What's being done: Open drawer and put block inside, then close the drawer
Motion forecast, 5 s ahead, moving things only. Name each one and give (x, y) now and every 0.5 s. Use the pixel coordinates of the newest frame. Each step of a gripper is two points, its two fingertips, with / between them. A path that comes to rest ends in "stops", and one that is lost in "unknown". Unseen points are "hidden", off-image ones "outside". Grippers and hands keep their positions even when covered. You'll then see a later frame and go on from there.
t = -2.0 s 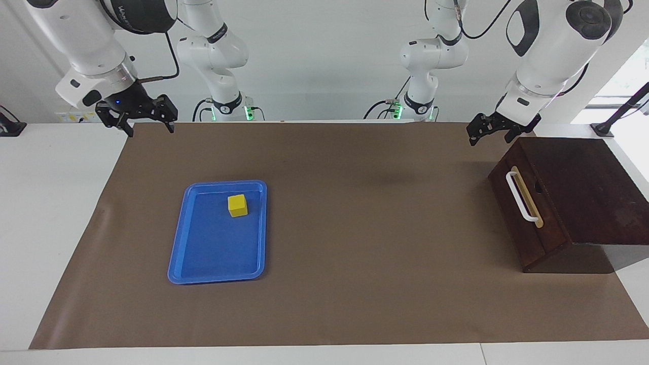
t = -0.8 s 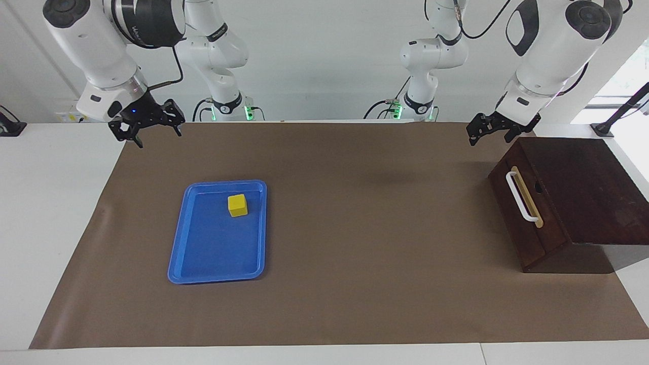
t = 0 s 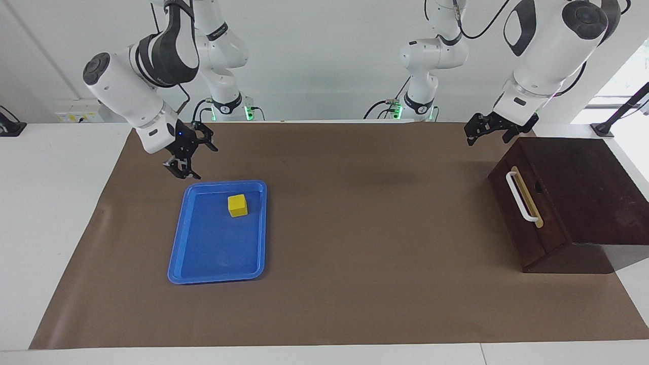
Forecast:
yellow block: (237, 206) (237, 206) (237, 206) (237, 206) (237, 206) (237, 206) (237, 205) (248, 198) (265, 187) (283, 176) (321, 168)
wooden drawer with white handle: (558, 200) (558, 200) (558, 200) (558, 200) (558, 200) (544, 200) (522, 200) (511, 200) stops
robot's left gripper: (472, 142)/(504, 140) (478, 150)/(511, 147) (490, 177)/(526, 172) (491, 200)/(526, 196) (493, 203)/(526, 199) (480, 205)/(513, 203) (448, 205)/(479, 203) (439, 202)/(470, 201) (446, 187)/(479, 182) (437, 187)/(460, 171) (429, 187)/(436, 162)
robot's right gripper: (199, 177)/(215, 152) (222, 197)/(226, 172) (235, 202)/(235, 178) (237, 215)/(232, 192) (235, 213)/(231, 190) (235, 215)/(231, 193) (236, 215)/(231, 194) (238, 211)/(235, 199) (240, 209)/(237, 195) (270, 190)/(266, 175) (320, 178)/(317, 162)

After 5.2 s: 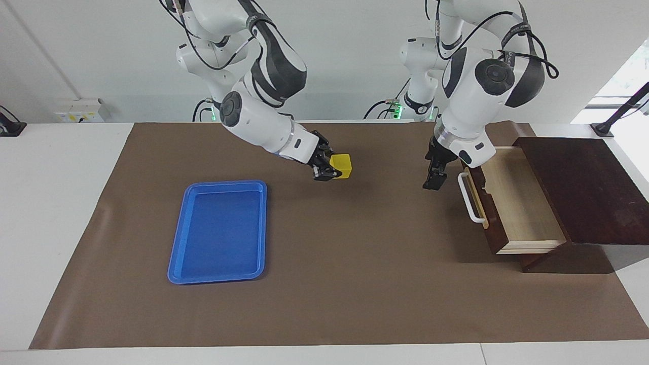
yellow block: (341, 165) (361, 164) (366, 164) (367, 163) (366, 162) (368, 161) (396, 156) (482, 144) (506, 154) (499, 164) (492, 169)
robot's left gripper: (428, 187)/(429, 160) (402, 178)/(396, 151) (389, 174)/(382, 149) (375, 173)/(370, 148) (373, 171)/(370, 156) (373, 171)/(370, 156) (389, 168)/(386, 154) (494, 151)/(487, 135) (520, 163)/(513, 149) (505, 173)/(499, 159) (500, 176)/(494, 163)
robot's right gripper: (339, 174)/(336, 159) (361, 172)/(359, 157) (363, 172)/(362, 157) (364, 172)/(363, 157) (366, 170)/(364, 154) (366, 170)/(364, 154) (362, 176)/(360, 150) (357, 179)/(355, 152) (311, 194)/(311, 165) (236, 208)/(244, 177) (189, 198)/(207, 168)

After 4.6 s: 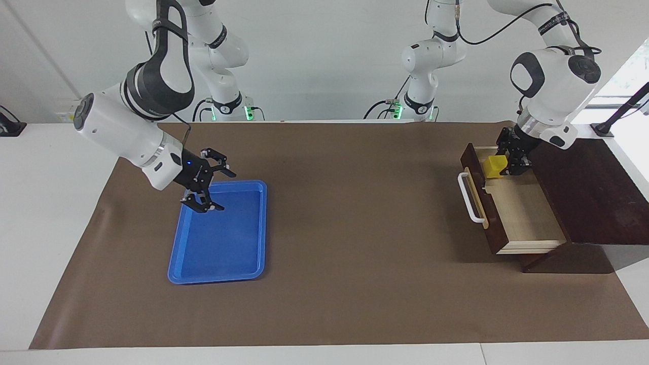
wooden drawer with white handle: (511, 200) (511, 200) (511, 200) (511, 200) (512, 200) (530, 199) (547, 199) (556, 200) stops
robot's left gripper: (503, 174)/(497, 160) (498, 178)/(492, 164) (503, 180)/(493, 159) (484, 176)/(471, 153) (468, 199)/(458, 175) (493, 201)/(481, 177) (525, 198)/(513, 174) (531, 196)/(519, 172) (530, 193)/(522, 168) (508, 179)/(513, 156) (485, 161)/(509, 147)
robot's right gripper: (222, 208)/(233, 178) (179, 187)/(201, 159) (152, 140)/(186, 121) (134, 126)/(172, 122) (137, 130)/(174, 129) (137, 131)/(174, 130) stops

